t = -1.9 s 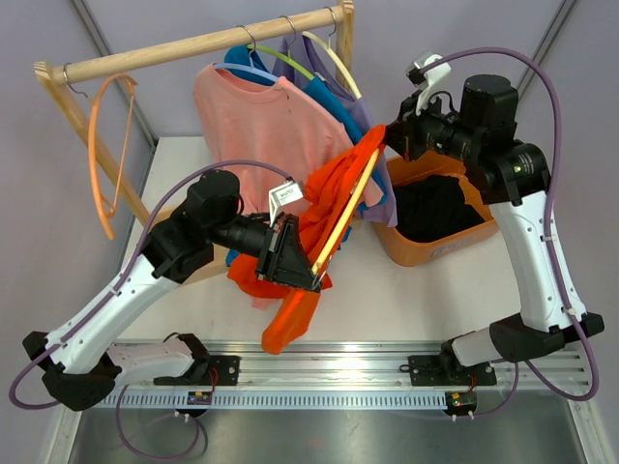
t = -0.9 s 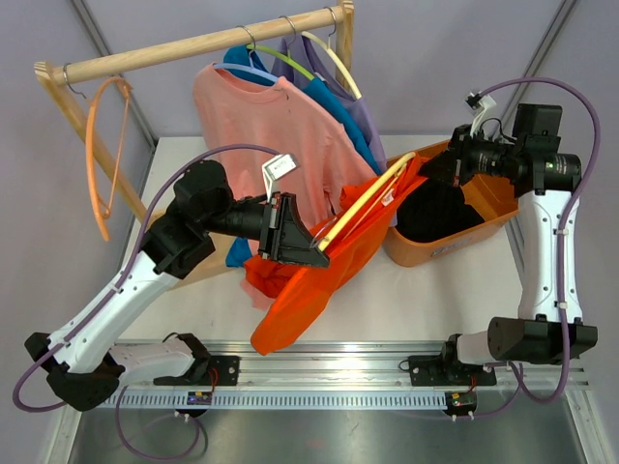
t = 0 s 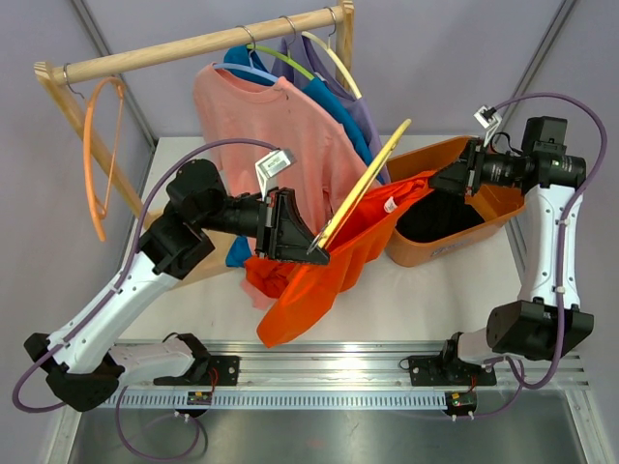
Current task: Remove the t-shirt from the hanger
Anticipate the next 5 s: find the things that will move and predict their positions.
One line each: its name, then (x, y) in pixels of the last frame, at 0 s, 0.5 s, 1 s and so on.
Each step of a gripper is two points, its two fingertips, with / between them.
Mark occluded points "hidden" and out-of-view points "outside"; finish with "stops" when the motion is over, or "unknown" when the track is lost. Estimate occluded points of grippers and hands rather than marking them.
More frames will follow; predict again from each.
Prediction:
orange t-shirt: (329, 258) (324, 281) (310, 301) (306, 304) (305, 301) (306, 289) (312, 279) (310, 276) (308, 273) stops
yellow hanger: (334, 233) (335, 247) (318, 262) (316, 265) (319, 262) (340, 246) (357, 238) (351, 237) (350, 234) (354, 230) (364, 222)
robot's left gripper: (328, 259)/(327, 260) (325, 275)/(324, 276) (320, 278)/(320, 278) (320, 281)/(320, 281) (321, 277)/(321, 277) (307, 228)/(314, 237) (283, 226)/(303, 233) (277, 231)/(298, 231) (285, 225)/(285, 225) (249, 220)/(249, 220) (246, 234)/(246, 234)
robot's right gripper: (425, 182)/(425, 182) (401, 221)/(406, 211) (411, 221)/(419, 197) (367, 249)/(355, 214) (348, 253)/(345, 247) (360, 244)/(359, 242) (373, 232)/(373, 230) (365, 231)/(365, 229) (363, 229)/(363, 228) (372, 229)/(372, 227) (398, 223)/(399, 221)

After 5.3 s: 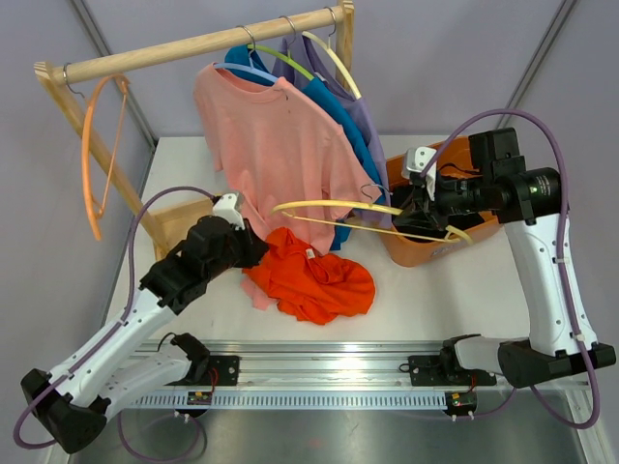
yellow hanger: (370, 217) (364, 224) (351, 244) (357, 256) (350, 265) (343, 270) (333, 277) (315, 274) (289, 217) (256, 182) (215, 171)
robot's left gripper: (267, 245)/(268, 245) (261, 243)/(283, 262) (277, 243)/(292, 277) (284, 272)/(293, 303) (297, 288)/(299, 301) (299, 305)/(299, 306) (295, 314)/(295, 315) (279, 314)/(279, 315) (258, 299)/(257, 302) (236, 221)/(237, 222) (215, 209)/(217, 210)
robot's right gripper: (395, 218)/(395, 216) (388, 221)/(388, 219) (367, 239)/(366, 237) (369, 251)/(368, 249) (370, 255)/(369, 253) (368, 257)/(367, 254) (370, 271)/(365, 259) (379, 248)/(379, 215) (412, 189)/(433, 166) (417, 191)/(438, 173) (413, 196)/(433, 178)

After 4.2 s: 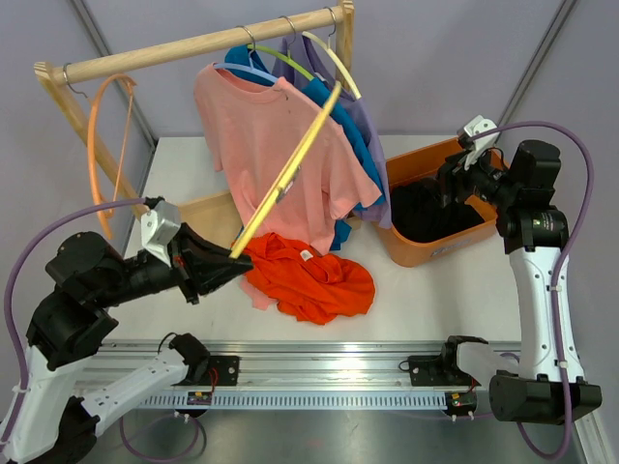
yellow hanger: (278, 188) (237, 177) (197, 166) (173, 177) (166, 140) (152, 132) (148, 131) (142, 138) stops
robot's left gripper: (253, 259)/(254, 261) (219, 213)/(221, 214) (207, 229)/(209, 230) (192, 221)/(194, 221) (192, 163)/(195, 162) (172, 137)/(174, 136) (164, 130)/(165, 128) (154, 145)/(157, 133) (134, 174)/(147, 146) (110, 186)/(141, 164) (145, 244)/(186, 239)
robot's right gripper: (422, 179)/(445, 159) (414, 197)/(435, 180) (412, 198)/(431, 181) (409, 199)/(428, 181) (409, 199)/(427, 181) (409, 200)/(428, 181) (409, 201)/(428, 182) (407, 203)/(425, 183) (404, 206)/(420, 185) (377, 259)/(377, 230) (362, 303)/(351, 274)

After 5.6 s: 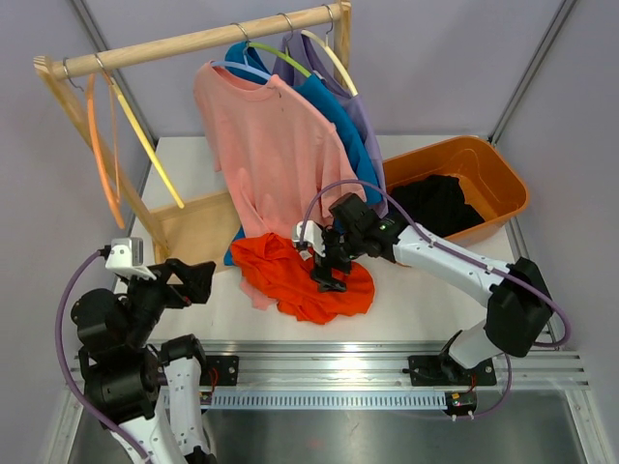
orange t-shirt: (306, 277) (306, 277) (310, 290) (324, 244) (373, 163) (454, 105) (454, 169) (458, 191) stops
yellow hanger: (143, 140) (140, 141) (144, 139) (142, 141) (142, 141) (140, 141) (146, 138) (156, 135) (166, 132) (155, 133) (147, 134)
robot's left gripper: (176, 261)/(212, 260) (183, 269)/(218, 267) (188, 274)/(221, 271) (193, 278)/(224, 274) (198, 278)/(226, 272) (198, 274)/(222, 263) (246, 257)/(276, 258) (266, 240)/(299, 243) (299, 233)/(334, 239) (315, 230)/(353, 240) (288, 123)/(327, 110)
robot's right gripper: (319, 290)/(319, 258) (303, 295)/(307, 264) (310, 292)/(310, 292) (326, 241)/(326, 241) (387, 127)/(387, 127) (474, 76)/(474, 76) (463, 164)/(463, 164) (466, 208)/(468, 207) (460, 206)/(480, 198) (453, 181)/(478, 169) (439, 183)/(460, 173)

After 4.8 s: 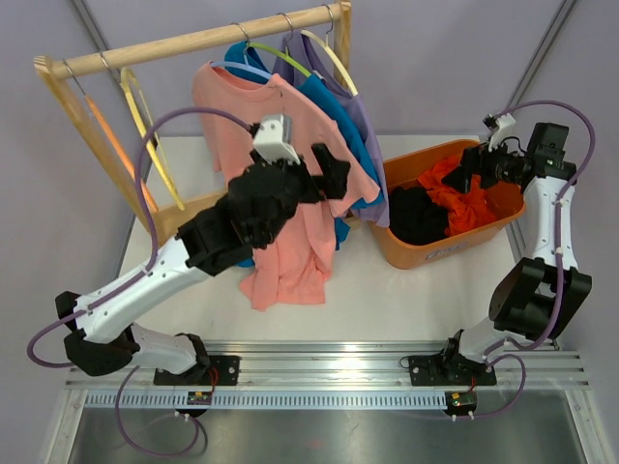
pink t-shirt: (282, 176) (282, 176) (282, 176) (283, 175) (259, 174) (261, 174) (259, 174) (260, 195) (265, 217) (268, 229) (270, 235)
light blue hanger: (255, 82) (255, 82) (255, 82) (258, 79) (256, 72) (257, 73) (258, 78) (261, 137) (271, 208) (270, 224) (269, 232)
robot's left gripper: (306, 164)/(347, 163) (250, 101)/(281, 78) (248, 88)/(265, 66) (256, 70)/(263, 58) (261, 63)/(261, 61) (264, 62)/(265, 60) (268, 73)/(269, 71) (270, 139)/(271, 138) (280, 222)/(280, 222) (277, 244)/(277, 245) (275, 247)/(275, 248)
robot's right gripper: (443, 180)/(465, 170) (438, 184)/(459, 174) (437, 183)/(458, 173) (435, 184)/(456, 174) (434, 184)/(455, 174) (433, 184)/(453, 174) (430, 191)/(447, 178) (403, 215)/(405, 183) (356, 234)/(353, 201) (293, 192)/(306, 169) (284, 170)/(284, 170)

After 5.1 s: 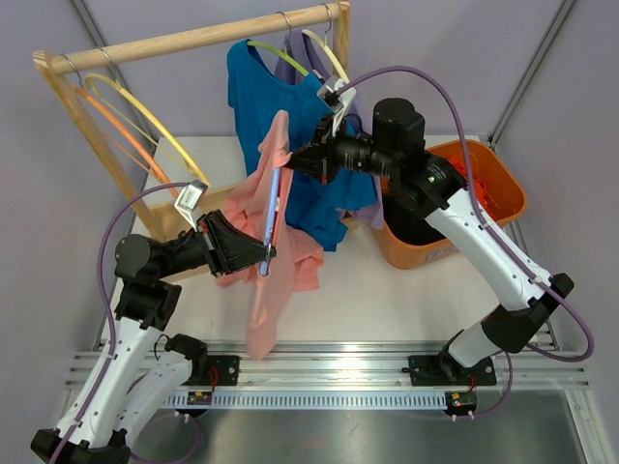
pink t-shirt: (271, 235) (273, 219) (278, 206) (283, 205) (293, 216) (301, 228) (305, 245) (311, 258) (309, 268) stops
light blue hanger: (269, 232) (273, 210) (281, 196) (285, 195) (290, 215) (294, 233) (297, 251) (305, 258) (308, 260) (308, 242) (309, 227)
robot's left gripper: (275, 249)/(274, 250) (281, 233)/(281, 234) (292, 227)/(292, 229) (298, 225)/(298, 226) (296, 253)/(296, 255) (290, 275)/(290, 276) (286, 298)/(286, 299) (296, 297)/(296, 297) (300, 296)/(300, 297) (303, 286)/(302, 287) (316, 240)/(316, 241)
robot's right gripper: (285, 161)/(285, 161) (278, 170)/(278, 170) (277, 157)/(277, 157) (280, 106)/(280, 106) (299, 96)/(299, 96) (334, 117)/(334, 117) (357, 142)/(357, 142) (360, 154)/(360, 154) (355, 157)/(355, 157) (359, 192)/(359, 192) (370, 193)/(370, 193)

